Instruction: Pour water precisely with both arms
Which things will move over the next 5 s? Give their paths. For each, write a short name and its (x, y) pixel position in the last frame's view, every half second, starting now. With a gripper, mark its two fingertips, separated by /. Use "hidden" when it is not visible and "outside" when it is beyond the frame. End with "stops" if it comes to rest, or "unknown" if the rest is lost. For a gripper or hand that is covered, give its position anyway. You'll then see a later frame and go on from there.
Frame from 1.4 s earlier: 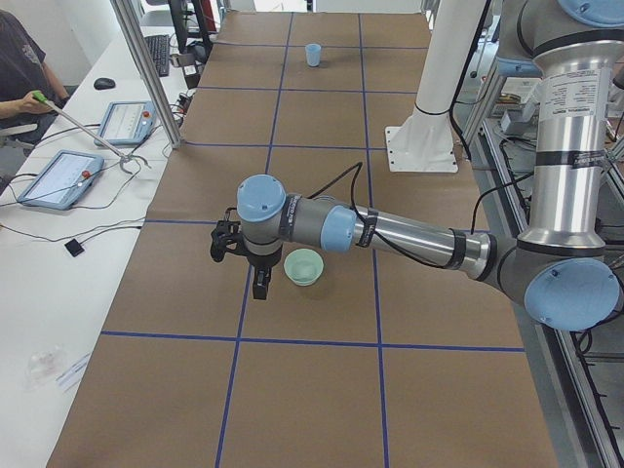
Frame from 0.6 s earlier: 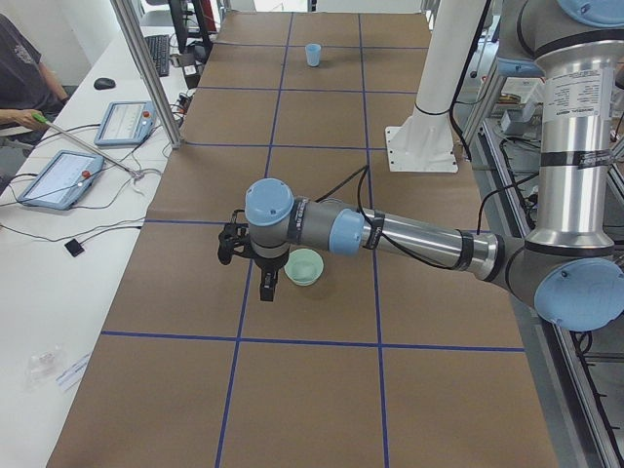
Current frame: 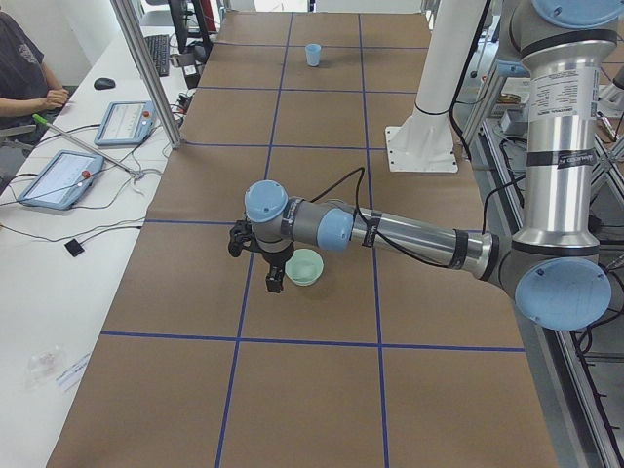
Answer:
pale green bowl: (303, 267) hidden hidden hidden hidden hidden hidden hidden (304, 139) stops
robot's left gripper: (278, 288)/(286, 257) (282, 296)/(289, 267) (291, 297)/(298, 270) (299, 296)/(304, 276) (300, 281)/(300, 281) (291, 251)/(292, 250) (288, 197)/(288, 196) (302, 159)/(302, 159) (307, 147)/(307, 146) stops
robot's right gripper: (314, 12)/(312, 3) (314, 13)/(312, 5) (314, 15)/(312, 7) (315, 19)/(312, 10) (314, 18)/(311, 10) (314, 19)/(311, 10) (314, 21)/(310, 13) stops

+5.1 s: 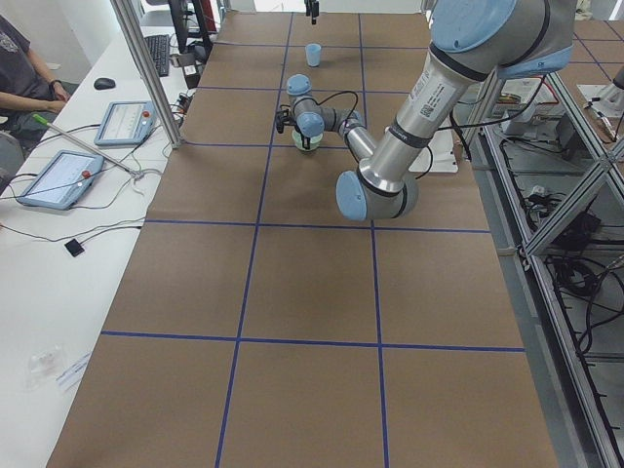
robot's left gripper: (307, 149)/(307, 148) (309, 152)/(309, 149) (309, 154)/(309, 136) stops
robot's right gripper: (315, 26)/(310, 18) (316, 27)/(311, 19) (324, 28)/(317, 20) (326, 30)/(320, 25) (326, 29)/(318, 25) (326, 37)/(315, 32) (326, 45)/(316, 39) (325, 48)/(315, 43) (323, 53)/(313, 46) (322, 54)/(312, 48) (320, 58)/(310, 52)

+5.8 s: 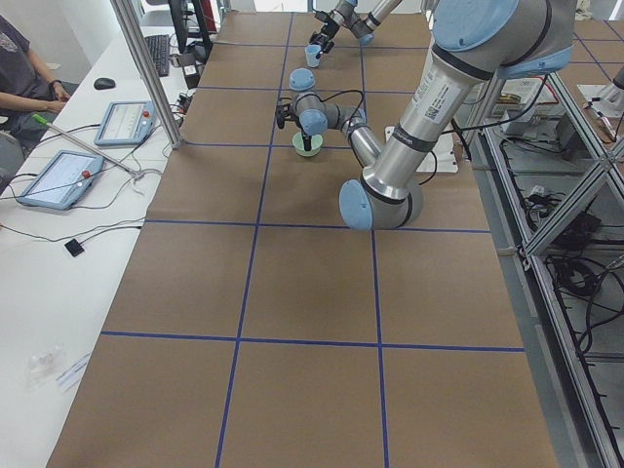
light blue cup: (313, 56) (303, 60) (292, 65) (295, 79) (302, 95) (309, 111) stops
robot's left gripper: (307, 150)/(307, 132) (305, 151)/(303, 132) (291, 163)/(290, 143) (279, 182)/(280, 162) (273, 195)/(275, 173) stops
robot's right gripper: (317, 59)/(309, 54) (307, 59)/(300, 54) (294, 64)/(287, 57) (304, 90)/(297, 80) (316, 113)/(308, 101) (316, 122)/(308, 109) (318, 124)/(308, 112) (318, 125)/(307, 113) (319, 122)/(308, 111) stops

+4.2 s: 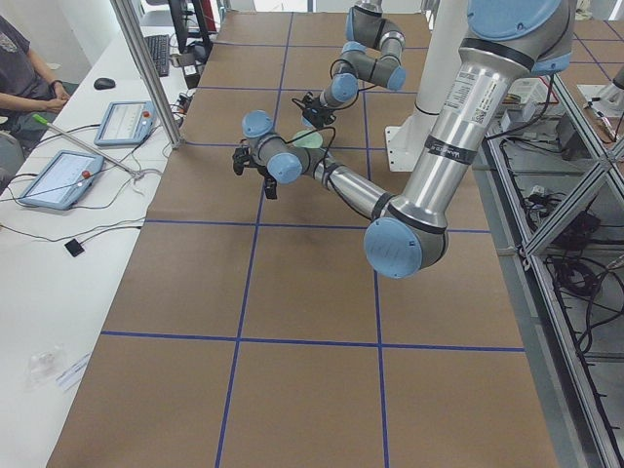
light blue cup: (310, 117) (310, 116) (310, 115) (309, 107) (308, 91) (307, 78) (306, 65) (308, 60) (309, 57) stops
robot's right gripper: (319, 121)/(308, 110) (320, 118)/(308, 107) (320, 119)/(308, 108) (317, 118)/(307, 105) (315, 103)/(308, 90) (313, 88)/(308, 77) (309, 71)/(305, 63) (311, 60)/(307, 54) stops

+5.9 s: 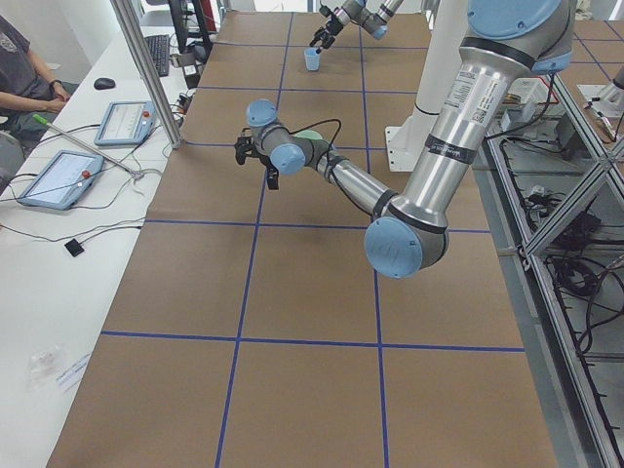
pale green bowl: (307, 143) (307, 143) (307, 143) (307, 143) (307, 142) (306, 140) (305, 163) (303, 187) (301, 211) (293, 253) (290, 268)
robot's left gripper: (275, 188)/(277, 166) (279, 185)/(279, 163) (295, 163)/(294, 143) (304, 154)/(303, 137) (308, 153)/(307, 143) (307, 149)/(307, 148) (299, 145)/(299, 145) (298, 177)/(298, 177) (301, 222)/(301, 221) (292, 268)/(292, 267) (288, 285)/(288, 284)
robot's right gripper: (317, 53)/(312, 47) (314, 46)/(308, 40) (301, 32)/(295, 25) (296, 20)/(290, 12) (297, 15)/(291, 6) stops

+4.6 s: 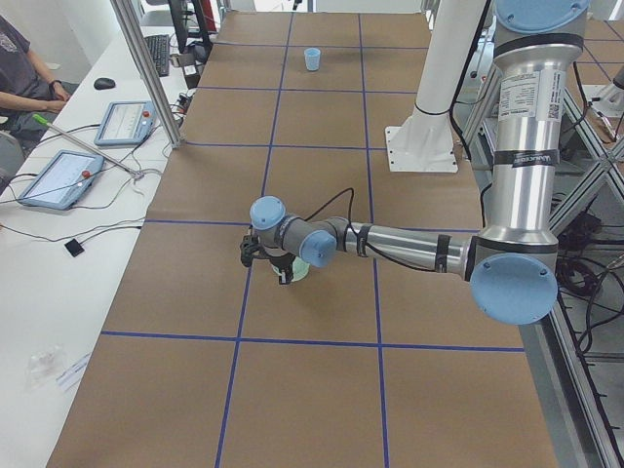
robot's left gripper: (290, 277)/(290, 277) (288, 284)/(288, 283) (287, 282)/(287, 281) (286, 289)/(288, 266) (268, 275)/(274, 246) (251, 279)/(260, 250) (239, 303)/(252, 272) (246, 302)/(257, 269) (252, 299)/(262, 267) (254, 296)/(264, 264) (255, 295)/(266, 263)
robot's right gripper: (296, 12)/(290, 2) (296, 11)/(290, 2) (296, 11)/(290, 2) (296, 10)/(290, 1) (298, 10)/(293, 2) (301, 13)/(299, 5) stops

